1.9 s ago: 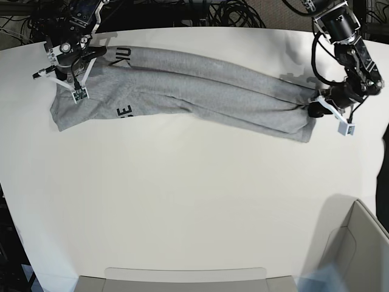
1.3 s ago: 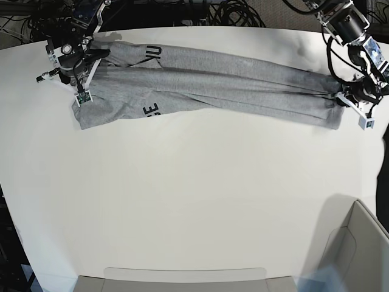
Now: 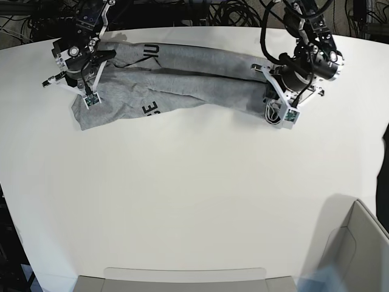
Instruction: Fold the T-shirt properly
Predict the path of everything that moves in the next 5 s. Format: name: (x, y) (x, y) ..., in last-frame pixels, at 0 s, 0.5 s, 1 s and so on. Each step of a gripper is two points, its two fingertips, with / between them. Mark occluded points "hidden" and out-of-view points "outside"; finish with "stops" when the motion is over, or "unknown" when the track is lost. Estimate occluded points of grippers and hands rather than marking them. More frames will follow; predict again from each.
grey T-shirt with black lettering: (173, 83) (172, 83) (169, 82) (167, 82) (166, 82) (166, 82) (166, 82) (165, 98) (170, 122) (178, 136) (178, 137)
robot's left gripper: (271, 90)/(269, 90) (229, 84)/(228, 83) (210, 81)/(209, 79) (202, 82)/(201, 80) (204, 74)/(203, 72) (212, 81)/(204, 70) (264, 95)/(254, 87) (232, 82)/(227, 77) (238, 109)/(234, 107) (251, 125)/(247, 123) (251, 124)/(247, 123)
robot's right gripper: (81, 80)/(80, 80) (85, 75)/(84, 75) (84, 77)/(84, 77) (84, 78)/(83, 78) (84, 78)/(83, 78) (84, 78)/(83, 78) (84, 78)/(83, 78) (87, 80)/(86, 81) (91, 110)/(91, 110) (93, 149)/(92, 149) (52, 142)/(40, 141)

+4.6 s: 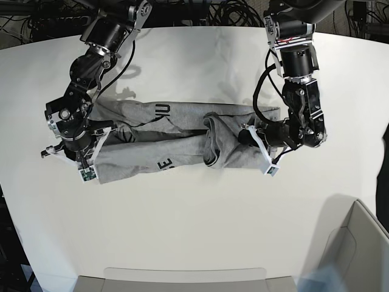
grey T-shirt with black lettering: (179, 137) (177, 137) (177, 137) (177, 137) (177, 137) (177, 137) (174, 137) (168, 137) (165, 137) (165, 137) (169, 136)
robot's left gripper: (251, 124)/(247, 123) (251, 124)/(247, 123) (250, 122)/(246, 120) (250, 122)/(246, 120) (249, 120)/(246, 119) (249, 120)/(246, 119) (270, 118)/(266, 116) (270, 114)/(266, 112) (274, 109)/(270, 107) stops
robot's right gripper: (86, 157)/(84, 158) (55, 139)/(43, 139) (81, 136)/(73, 135) (99, 132)/(92, 132) (116, 136)/(109, 135) (116, 133)/(115, 133) (89, 143)/(87, 143) (88, 144)/(86, 144) (78, 148)/(68, 146) (88, 148)/(81, 145) (119, 146)/(111, 144)

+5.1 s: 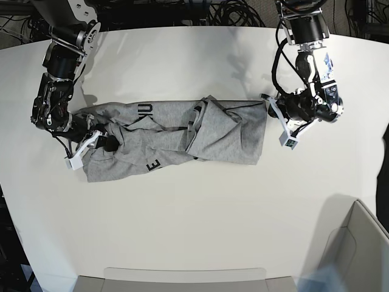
grey T-shirt with black lettering: (170, 136) (153, 138) (179, 135) (194, 133) (203, 132) (207, 137) (211, 134) (209, 132) (208, 132) (212, 130) (224, 130)
robot's left gripper: (273, 108)/(270, 106) (295, 106)/(291, 104) (316, 96)/(312, 94) (315, 95)/(312, 93) (315, 95)/(311, 93) (313, 95)/(309, 93) (312, 94)/(308, 93) (304, 107)/(303, 106) (236, 122)/(235, 122) (232, 102)/(232, 102) (243, 140)/(242, 140)
robot's right gripper: (117, 146)/(112, 145) (93, 160)/(90, 160) (160, 152)/(157, 152) (191, 149)/(188, 150) (227, 134)/(214, 138) (238, 150)/(226, 156) (256, 135)/(245, 143) (224, 173)/(222, 174) (161, 175)/(161, 175) (164, 154)/(164, 154) (185, 115)/(185, 115)

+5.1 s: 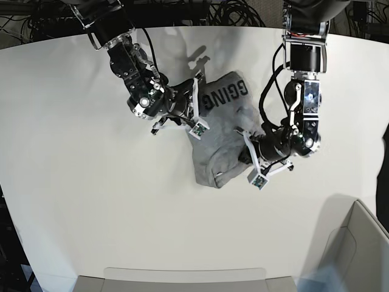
grey T-shirt with black lettering: (226, 130) (229, 131) (229, 132) (256, 138) (299, 141) (296, 135) (285, 128) stops
robot's left gripper: (239, 153)/(239, 153) (219, 157)/(219, 157) (210, 129)/(210, 129) (236, 124)/(235, 123) (299, 127)/(298, 127) (265, 141)/(265, 141) (286, 124)/(285, 123) (284, 59)/(284, 59) (289, 10)/(289, 10) outside outside
robot's right gripper: (193, 110)/(193, 110) (137, 162)/(137, 162) (113, 137)/(113, 138) (114, 136)/(113, 136) (115, 137)/(115, 137) (115, 141)/(115, 141) (118, 129)/(118, 129) (137, 68)/(137, 68) (133, 27)/(133, 27) outside outside

